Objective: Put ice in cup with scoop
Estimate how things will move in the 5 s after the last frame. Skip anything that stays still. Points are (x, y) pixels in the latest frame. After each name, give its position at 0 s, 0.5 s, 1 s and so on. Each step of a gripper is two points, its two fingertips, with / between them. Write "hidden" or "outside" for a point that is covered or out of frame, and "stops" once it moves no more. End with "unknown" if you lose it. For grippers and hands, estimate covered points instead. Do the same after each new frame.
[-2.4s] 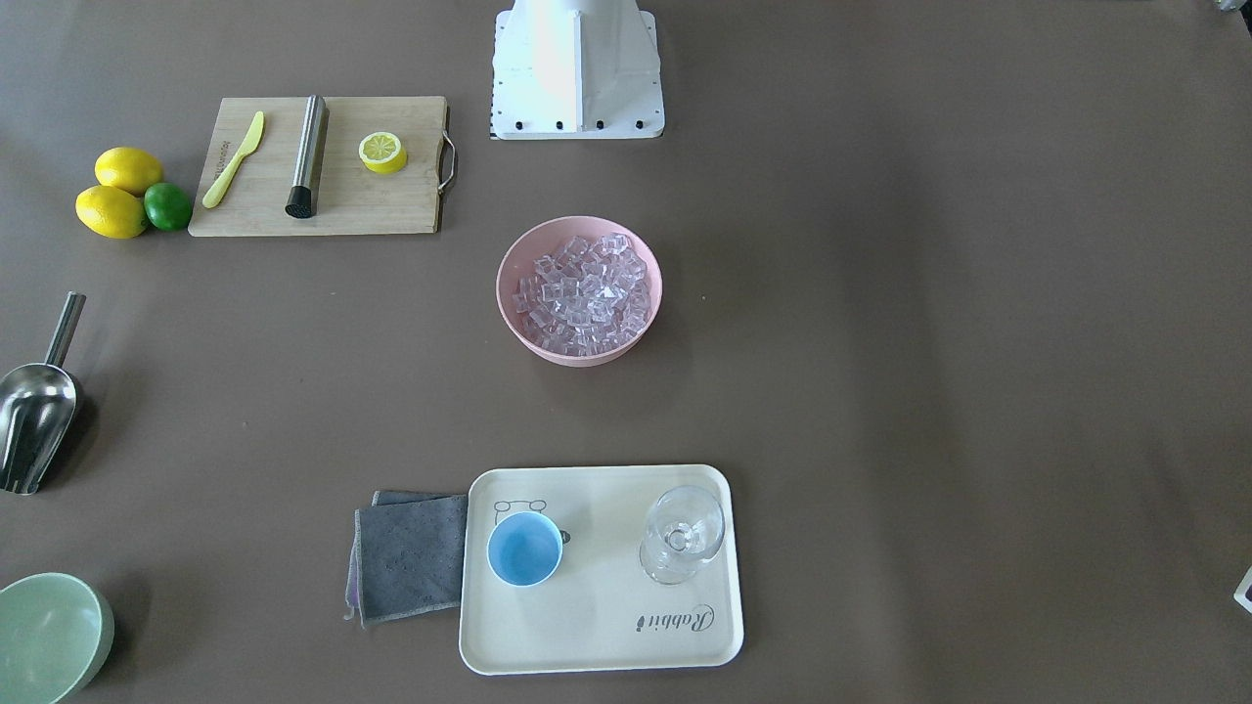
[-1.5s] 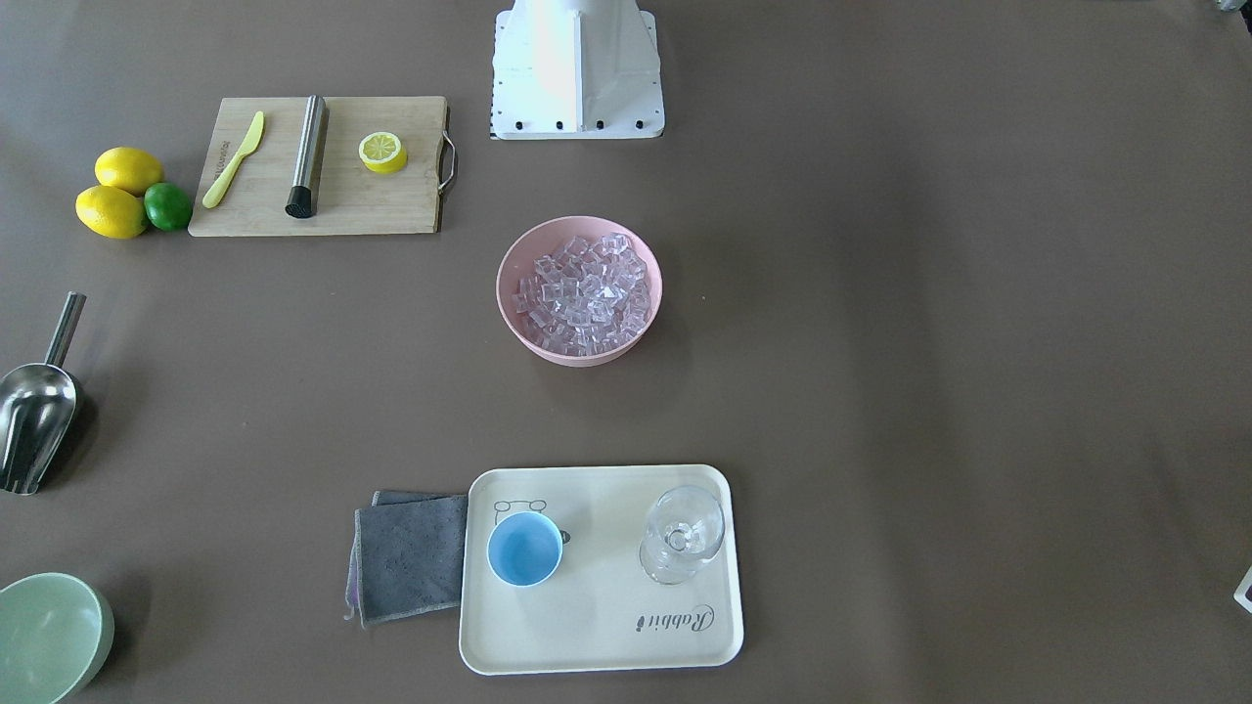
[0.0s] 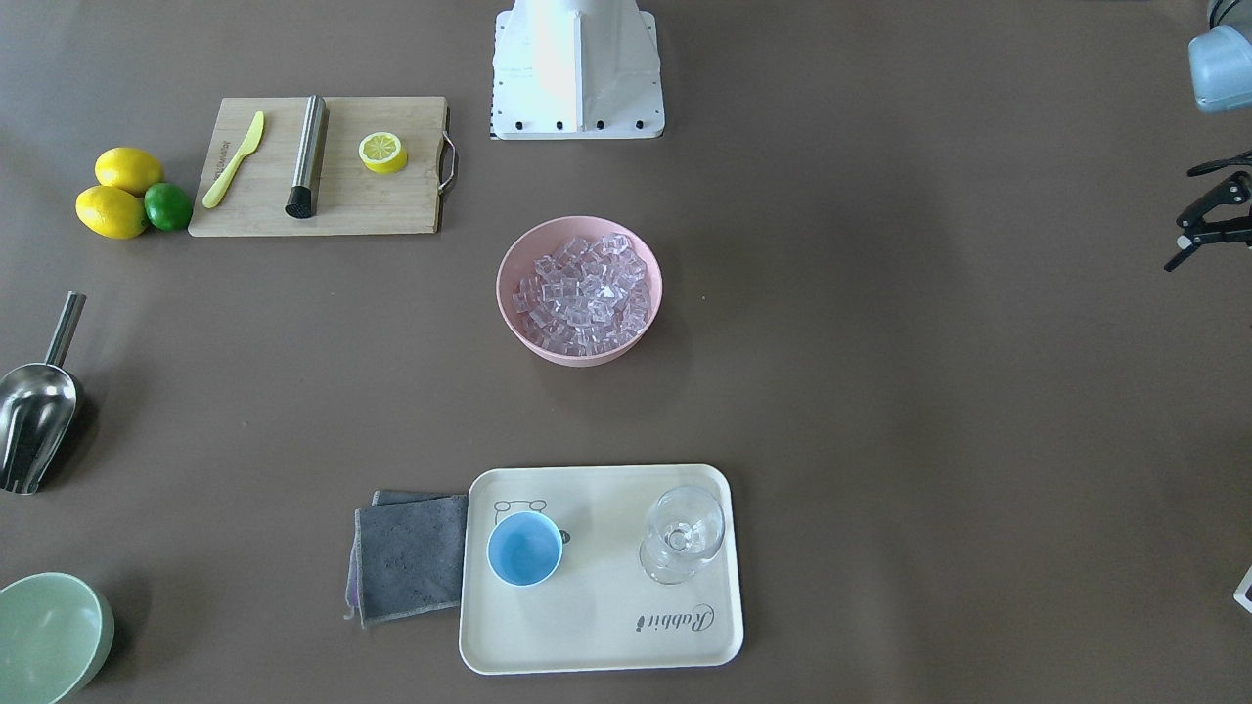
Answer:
metal scoop: (37, 407) (37, 407) (37, 407) (37, 407) (37, 407) (37, 407) (41, 403) (44, 400) (61, 391) (112, 368) (157, 343)
robot's left gripper: outside/(1177, 261) (1065, 326)/(1012, 266) (922, 328)/(891, 269) (854, 320)/(834, 260) (799, 319)/(785, 261) (759, 337)/(749, 282) (735, 338)/(728, 283) (724, 339)/(711, 282) (696, 337)/(683, 280) (666, 341)/(655, 283) (659, 343)/(649, 286)
robot's right gripper: outside outside (17, 290)/outside (63, 307)/outside (77, 325)/(9, 319) (95, 331)/(34, 326) (99, 333)/(59, 330) (90, 333)/(75, 333) (101, 315)/(85, 315) (141, 283)/(124, 288) (157, 271)/(140, 277)

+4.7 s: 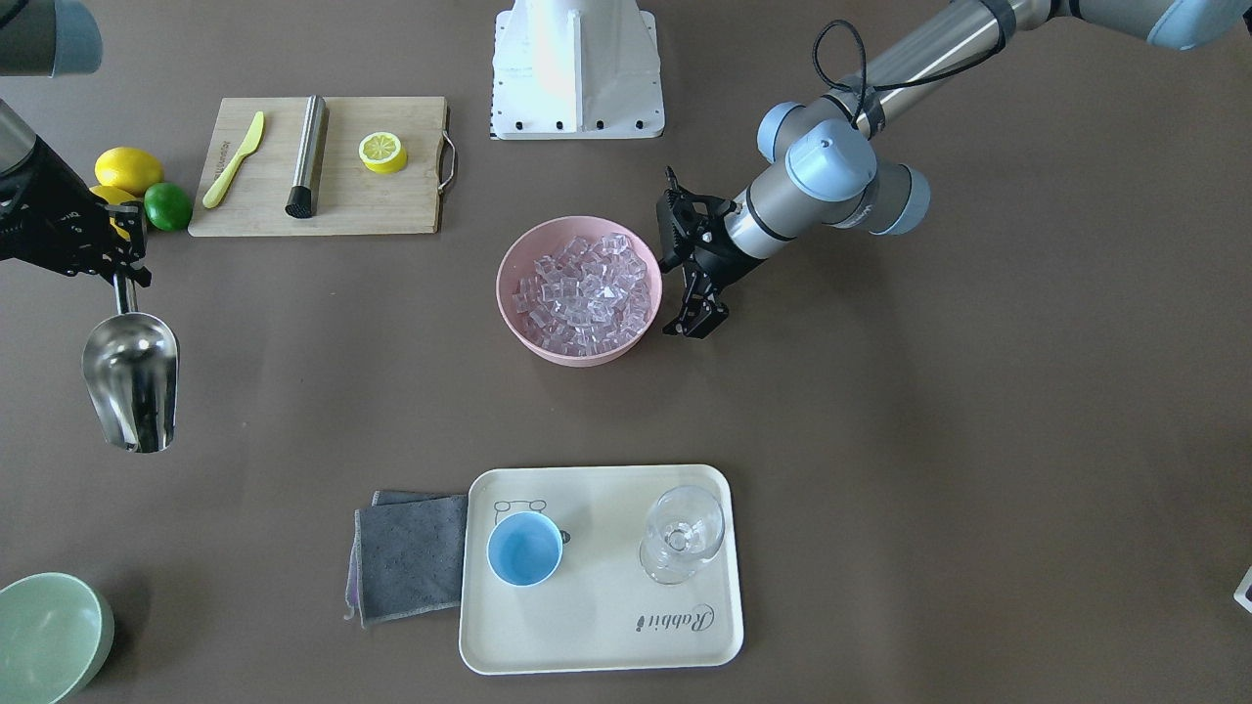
metal scoop: (129, 360) (172, 335) (210, 314) (246, 294) (302, 276) (358, 258) (410, 242) (436, 235) (463, 229) (475, 239) (492, 251)
robot's right gripper: (148, 282)/(131, 287) (162, 265)/(145, 273) (163, 251)/(148, 262) (177, 253)/(164, 266) (198, 245)/(185, 259) (259, 212)/(248, 226) (317, 190)/(307, 204) (363, 184)/(356, 198) (381, 164)/(375, 178) (394, 179)/(388, 193) (412, 200)/(406, 215)

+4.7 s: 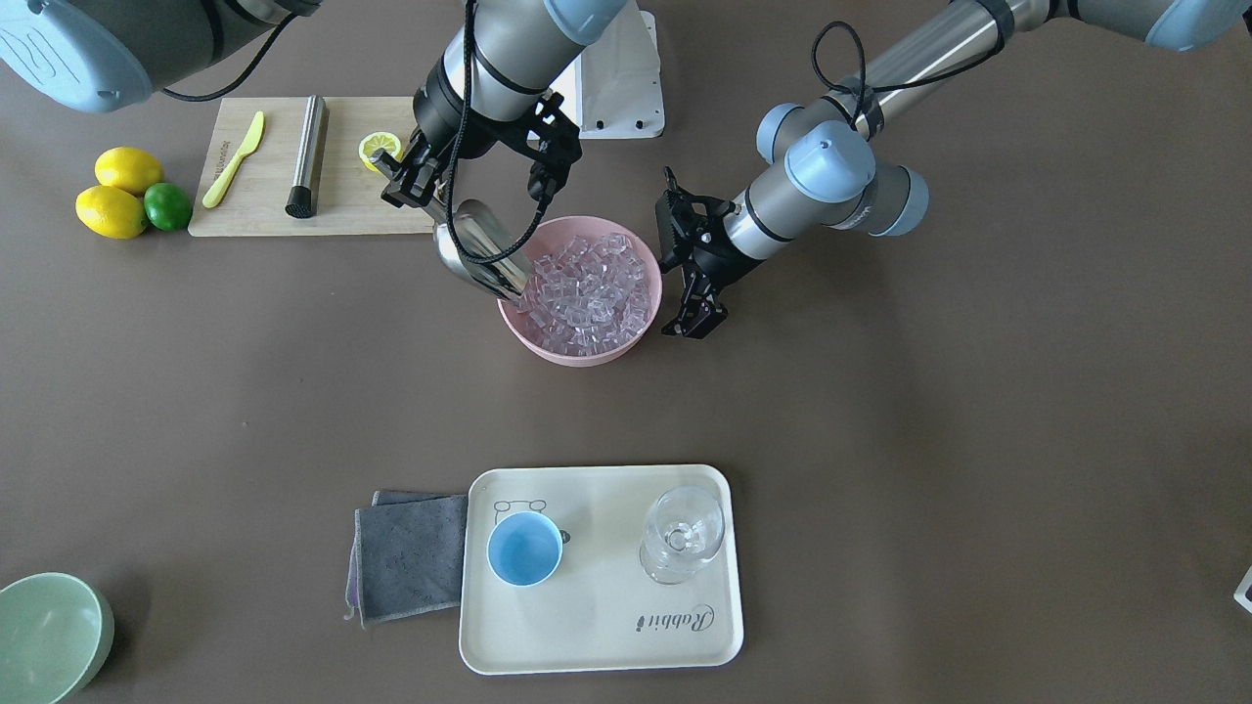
metal scoop: (477, 244) (500, 255) (523, 265) (538, 274) (536, 280) (545, 287) (548, 289) (551, 290) (555, 290) (558, 291) (563, 278)
clear ice cube: hidden hidden hidden hidden hidden hidden hidden (686, 354) (718, 367) (750, 379) (761, 383)
clear ice cube: hidden hidden hidden hidden hidden hidden hidden (607, 359) (603, 386) (598, 413) (597, 422)
robot's right gripper: (397, 186)/(392, 200) (421, 203)/(416, 217) (455, 215)/(451, 229) (470, 229)/(466, 242) (457, 245)/(454, 258) (466, 252)/(462, 265) (466, 259)/(462, 271) (470, 268)/(466, 280) (470, 276)/(465, 288) (477, 277)/(472, 289) (482, 284)/(478, 296)

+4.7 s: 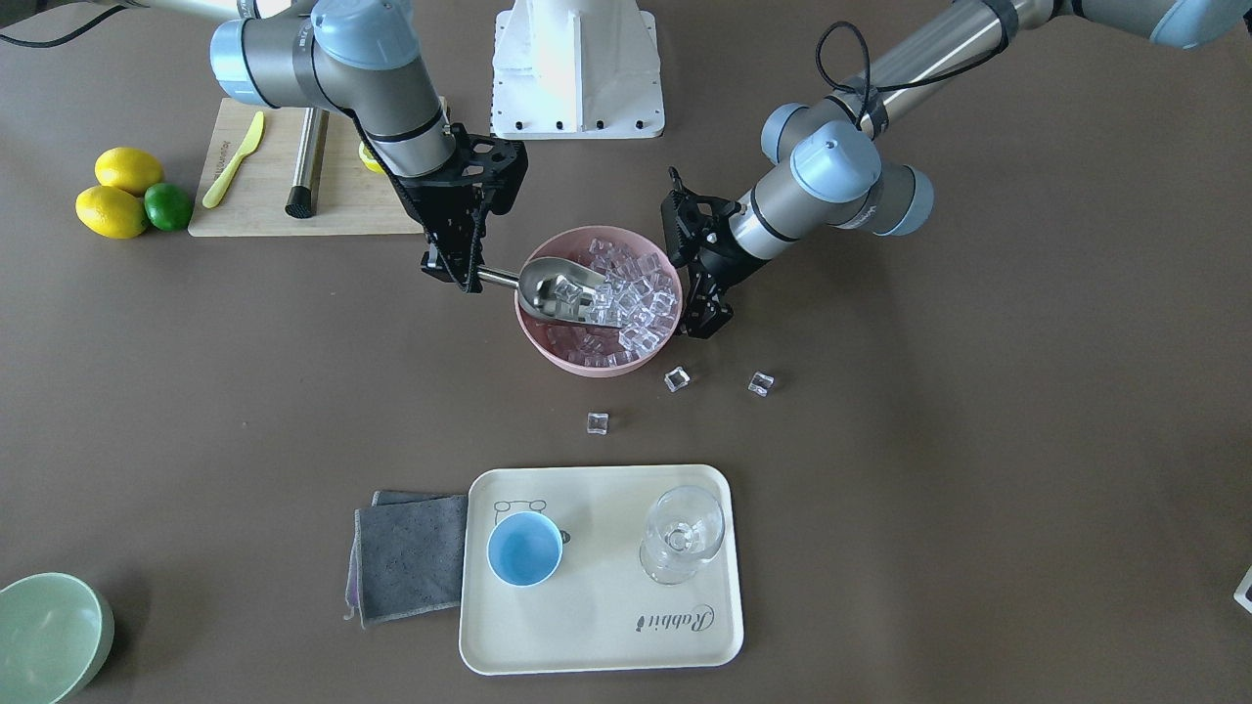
metal scoop: (560, 291) (564, 272) (569, 252) (554, 252) (515, 293) (468, 359) (446, 425) (440, 471) (441, 470) (443, 456) (444, 446)
robot's left gripper: (666, 343)/(655, 285) (666, 342)/(655, 285) (666, 343)/(655, 285) (666, 343)/(655, 285) (667, 343)/(655, 286) (676, 331)/(665, 274) (718, 317)/(705, 258) (750, 295)/(732, 232) (796, 286)/(769, 224) (879, 305)/(835, 247) (1065, 318)/(997, 269)
robot's right gripper: (480, 278)/(476, 289) (484, 281)/(479, 293) (495, 247)/(491, 260) (478, 230)/(474, 244) (425, 261)/(417, 276) (389, 302)/(376, 315) (393, 353)/(377, 366) (382, 386)/(366, 398) (383, 383)/(367, 394) (376, 371)/(360, 383) (371, 359)/(356, 372)

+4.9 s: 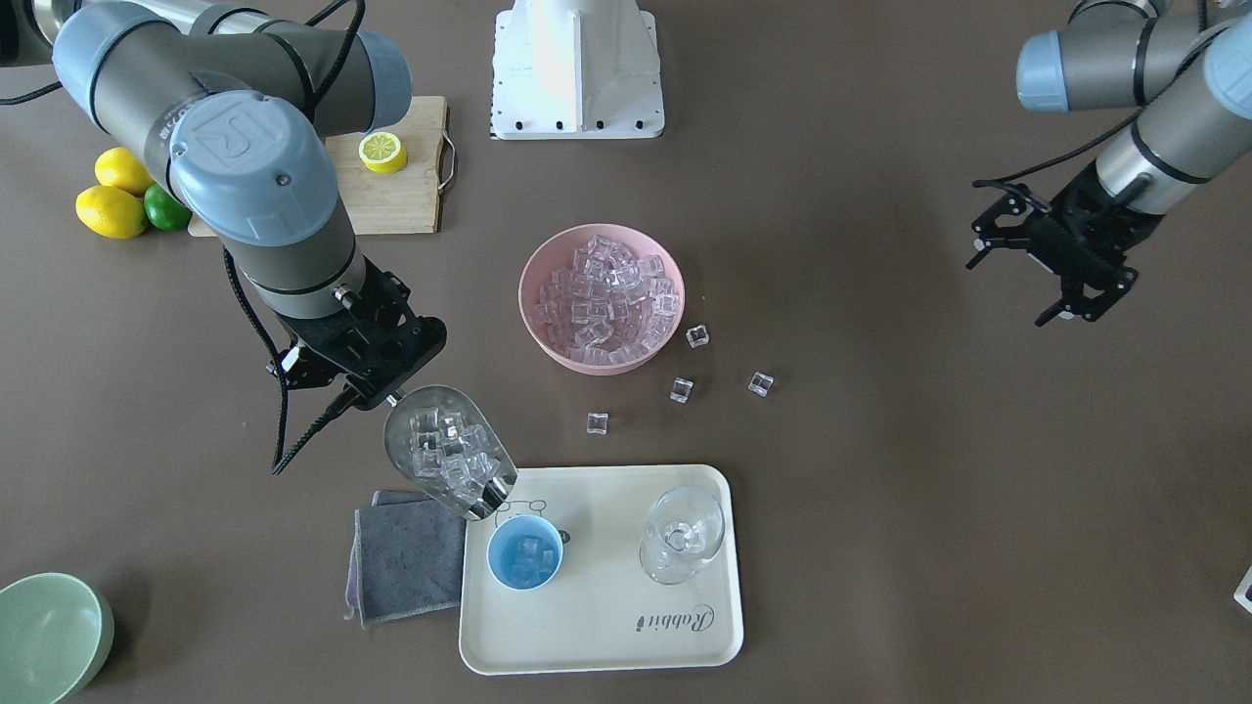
metal scoop: (444, 444) (442, 460) (440, 476) (432, 480) (413, 459) (365, 436) (207, 403) (57, 374) (30, 380) (4, 387) (3, 393)
robot's left gripper: (1037, 317)/(972, 267) (1244, 324)/(1163, 288) outside outside outside outside stops
robot's right gripper: (372, 359)/(357, 372) (365, 373)/(349, 386) (375, 394)/(358, 407) (367, 385)/(351, 398) (350, 382)/(333, 396) (302, 339)/(285, 352) (155, 293)/(135, 301) (76, 283)/(56, 287) (36, 309)/(19, 309) (33, 317)/(17, 317) (34, 320)/(18, 320)

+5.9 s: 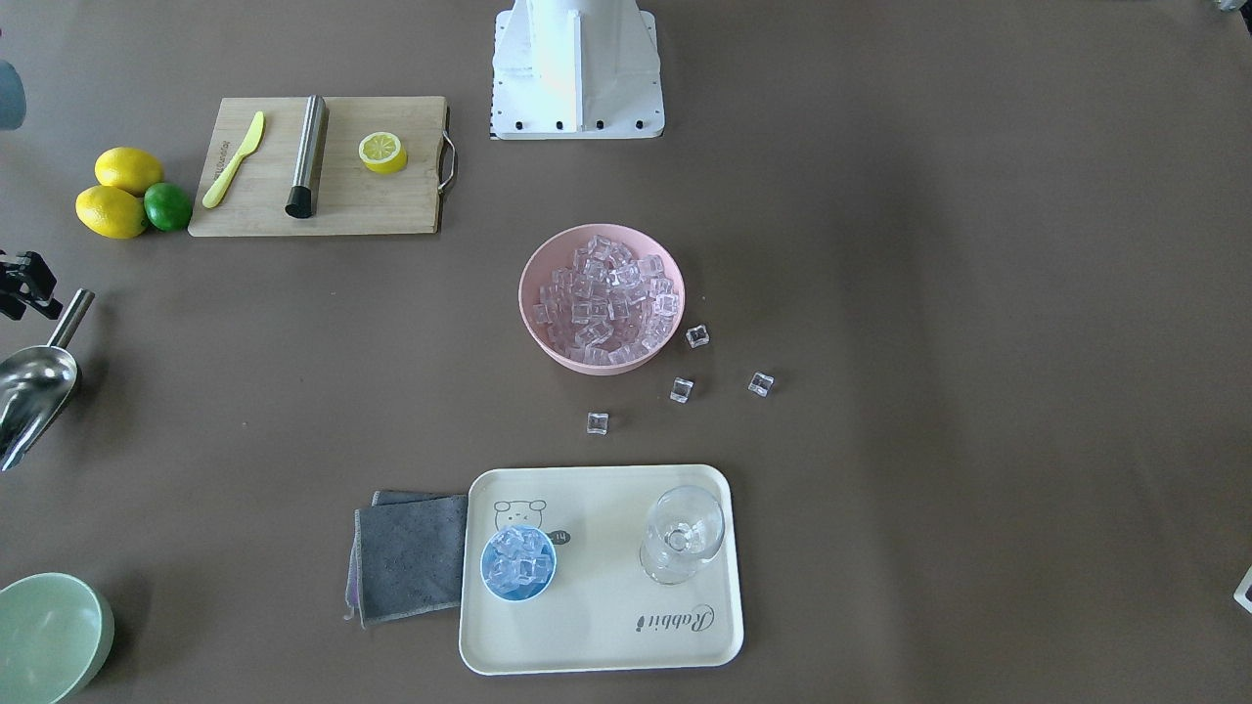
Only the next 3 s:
robot's right gripper: (57, 314)/(30, 315) (75, 295)/(5, 299) outside outside outside outside outside

